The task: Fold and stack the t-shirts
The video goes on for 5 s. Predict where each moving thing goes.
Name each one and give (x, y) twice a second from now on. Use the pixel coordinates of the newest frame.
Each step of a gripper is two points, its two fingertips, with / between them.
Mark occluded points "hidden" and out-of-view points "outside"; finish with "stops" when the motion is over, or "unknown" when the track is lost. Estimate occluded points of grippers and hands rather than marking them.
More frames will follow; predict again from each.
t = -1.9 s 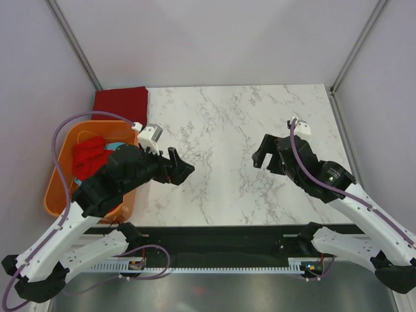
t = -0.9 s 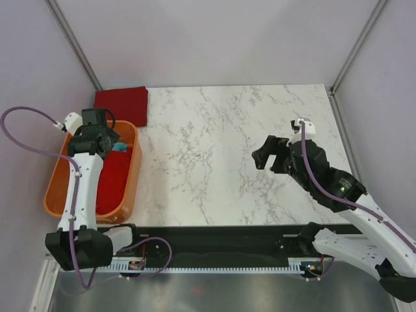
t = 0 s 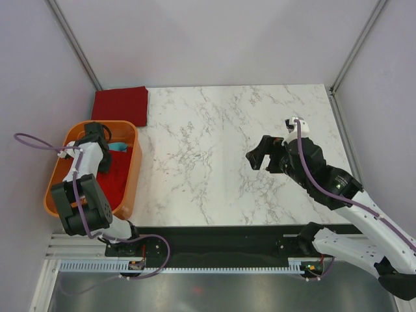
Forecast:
bright red t-shirt: (104, 174) (109, 135) (244, 133) (272, 188) (273, 190) (256, 183) (242, 177) (242, 177) (243, 177) (241, 176) (239, 176)
robot's left gripper: (104, 171)/(105, 171) (102, 89)/(102, 89) (208, 100)/(208, 100) (204, 176)/(215, 173) (218, 194)/(230, 193) (225, 174)/(225, 174) (191, 157)/(199, 156) (186, 177)/(198, 177) (183, 191)/(194, 190) (189, 188)/(191, 188) (187, 176)/(187, 176)
robot's right gripper: (247, 154)/(268, 155) (246, 153)/(267, 155) (250, 146)/(271, 149) (272, 158)/(293, 167) (283, 160)/(298, 170) (277, 133)/(277, 133) (273, 114)/(281, 118) (271, 168)/(279, 172) (238, 207)/(247, 206) (238, 223)/(247, 219) (240, 198)/(240, 198)

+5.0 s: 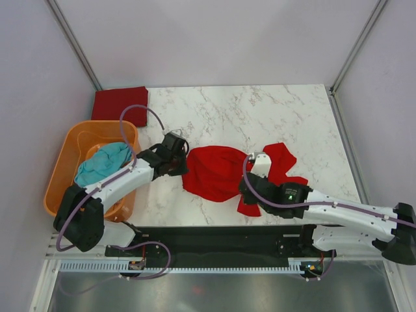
robot's left gripper: (187, 170)/(187, 170) (181, 185)/(190, 184) (191, 184)/(191, 184) (184, 140)/(184, 140) (186, 142)/(195, 142) (222, 202)/(230, 203) (233, 196)/(239, 196) (210, 177)/(217, 176) (201, 190)/(208, 190) (202, 195)/(208, 195) (202, 195)/(202, 195)
robot's right gripper: (242, 191)/(242, 191) (250, 184)/(250, 184) (251, 185)/(251, 185) (260, 185)/(260, 185) (262, 186)/(265, 186) (265, 174)/(270, 175) (269, 174)/(273, 175) (268, 175)/(272, 176) (267, 176)/(271, 177) stops

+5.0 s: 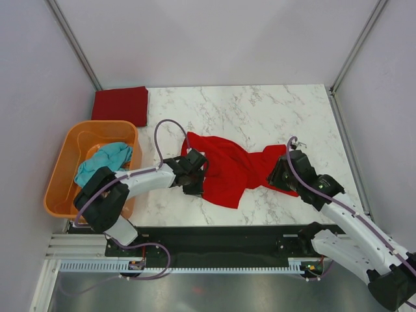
bright red t-shirt: (235, 168) (238, 165) (238, 163) (233, 163) (233, 163) (233, 163) (230, 161) (232, 159) (246, 155) (245, 153) (235, 154)
robot's left gripper: (202, 195)/(202, 195) (197, 175)/(197, 175) (183, 154)/(183, 154) (176, 153)/(176, 153) (176, 153)/(176, 153) (177, 154)/(177, 154) (173, 151)/(173, 151) (154, 143)/(154, 143) (145, 135)/(145, 135) (137, 124)/(137, 124) (150, 134)/(150, 134)
robot's right gripper: (267, 178)/(273, 180) (297, 182)/(303, 187) (296, 185)/(301, 191) (295, 183)/(300, 187) (276, 190)/(284, 195) (283, 196)/(290, 201) (292, 183)/(292, 183) (317, 149)/(317, 149) (326, 132)/(326, 132) (349, 83)/(349, 83) (292, 83)/(292, 83)

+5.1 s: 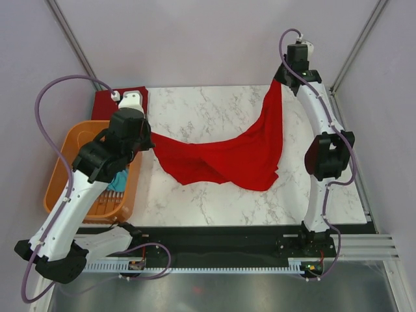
bright red t-shirt: (233, 155) (240, 116) (278, 153) (252, 181) (242, 166) stops
robot's left gripper: (148, 134)/(148, 134) (145, 121)/(145, 121) (145, 130)/(145, 130) (162, 147)/(162, 147) (165, 150)/(165, 150) (173, 152)/(173, 152) stops
robot's right gripper: (280, 76)/(280, 76) (341, 41)/(341, 41) (407, 45)/(407, 45) (295, 82)/(295, 82) (271, 89)/(281, 93) (289, 164)/(292, 167) (285, 178)/(287, 181) (285, 180)/(287, 183) (286, 179)/(288, 181) stops

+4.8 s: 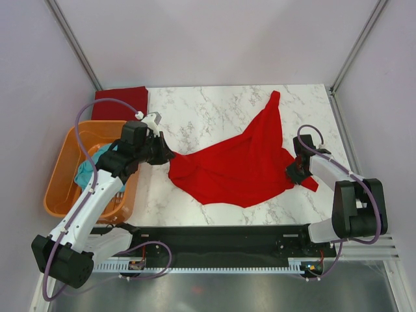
bright red t-shirt: (242, 166) (242, 166) (242, 166) (244, 154) (253, 142) (286, 160) (246, 97) (235, 93) (241, 137) (246, 171) (246, 169)
robot's left gripper: (174, 155)/(174, 155) (174, 155)/(174, 155) (174, 155)/(174, 155) (170, 100)/(170, 100) (140, 85)/(140, 85) (170, 101)/(170, 101) (161, 31)/(161, 31) (145, 58)/(145, 58) (170, 162)/(170, 162) (171, 164)/(171, 164) (171, 156)/(171, 156)
robot's right gripper: (288, 178)/(290, 181) (288, 178)/(289, 179) (291, 174)/(291, 174) (316, 98)/(316, 98) (396, 87)/(396, 87) (363, 92)/(363, 92) (325, 27)/(325, 27) (340, 68)/(340, 68) (327, 164)/(327, 164) (330, 175)/(330, 175) (325, 166)/(325, 166)

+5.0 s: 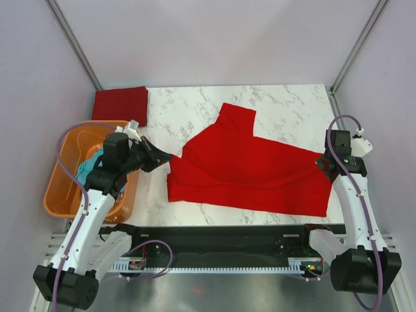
bright red t-shirt: (246, 170) (246, 166) (246, 166) (246, 165) (246, 165) (246, 165) (246, 165) (242, 146) (225, 128) (221, 109) (231, 161)
robot's left gripper: (171, 156)/(171, 156) (172, 149)/(172, 149) (164, 145)/(164, 145) (169, 152)/(169, 152) (172, 154)/(172, 154) (192, 160)/(192, 160) (215, 156)/(215, 156) (214, 139)/(214, 139) (192, 128)/(192, 128) (154, 86)/(154, 86) (94, 117)/(94, 117)
robot's right gripper: (325, 166)/(325, 166) (328, 160)/(328, 160) (331, 160)/(331, 160) (328, 176)/(328, 176) (335, 192)/(335, 192) (323, 183)/(323, 183) (305, 170)/(305, 170) (292, 135)/(292, 135) (280, 112)/(280, 112) (343, 86)/(343, 86) (373, 110)/(373, 110)

